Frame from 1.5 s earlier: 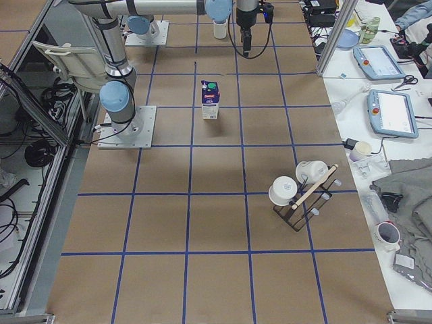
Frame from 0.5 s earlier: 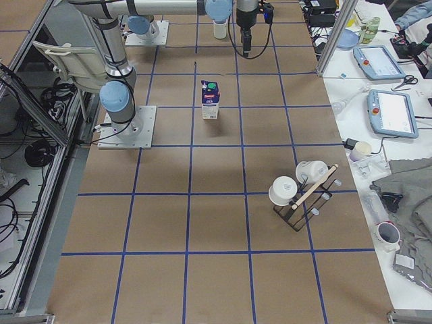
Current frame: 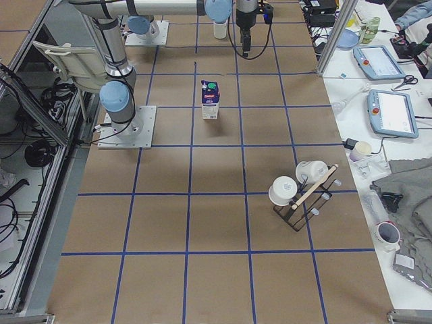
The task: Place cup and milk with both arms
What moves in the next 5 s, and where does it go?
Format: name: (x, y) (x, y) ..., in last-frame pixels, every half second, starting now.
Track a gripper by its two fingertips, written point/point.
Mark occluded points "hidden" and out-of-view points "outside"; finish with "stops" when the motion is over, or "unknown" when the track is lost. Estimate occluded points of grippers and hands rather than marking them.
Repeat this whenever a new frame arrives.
blue and white milk carton: (211, 100) (211, 100) (211, 100) (211, 100) (211, 100) (211, 100) (211, 100) (211, 100) (213, 99) (221, 98) (228, 96)
left gripper: (246, 57)/(246, 53) (246, 57)/(246, 53) (246, 57)/(246, 53) (244, 60)/(244, 56) (240, 67)/(240, 62) (227, 77)/(227, 71) (215, 87)/(215, 81) (211, 90)/(211, 84) (212, 89)/(212, 84) (220, 86)/(220, 81) (227, 83)/(227, 79)
right gripper: outside outside outside outside outside outside (221, 13)/(228, 13) (218, 17)/(225, 17) (214, 20)/(221, 20) outside outside

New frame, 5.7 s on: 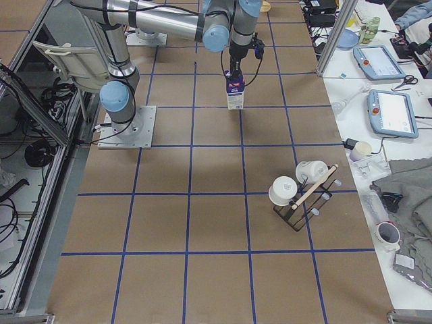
blue and white milk carton: (235, 91) (236, 85) (236, 78) (237, 72) (237, 72) (237, 72) (243, 72) (248, 73) stops
white cup: hidden hidden hidden (254, 41) (252, 52) (250, 62) (249, 63) stops
left gripper: (234, 77)/(234, 73) (234, 71)/(234, 67) (235, 64)/(235, 60) (235, 58)/(235, 54) (235, 58)/(235, 54) (235, 58)/(235, 54) (242, 59)/(242, 55) (248, 60)/(248, 56) (251, 60)/(251, 56) stops
right gripper: outside outside outside (251, 34)/(257, 34) (249, 45)/(255, 45) (248, 55)/(254, 55) outside outside outside outside outside

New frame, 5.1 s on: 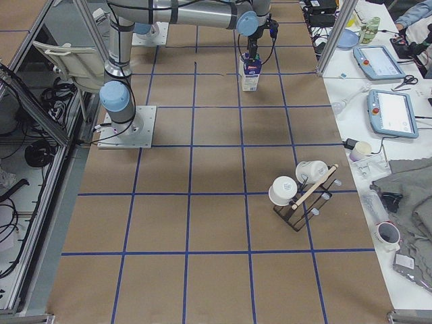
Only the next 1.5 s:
left gripper: (252, 59)/(252, 55) (248, 59)/(248, 54) (245, 58)/(245, 53) (241, 57)/(241, 53)

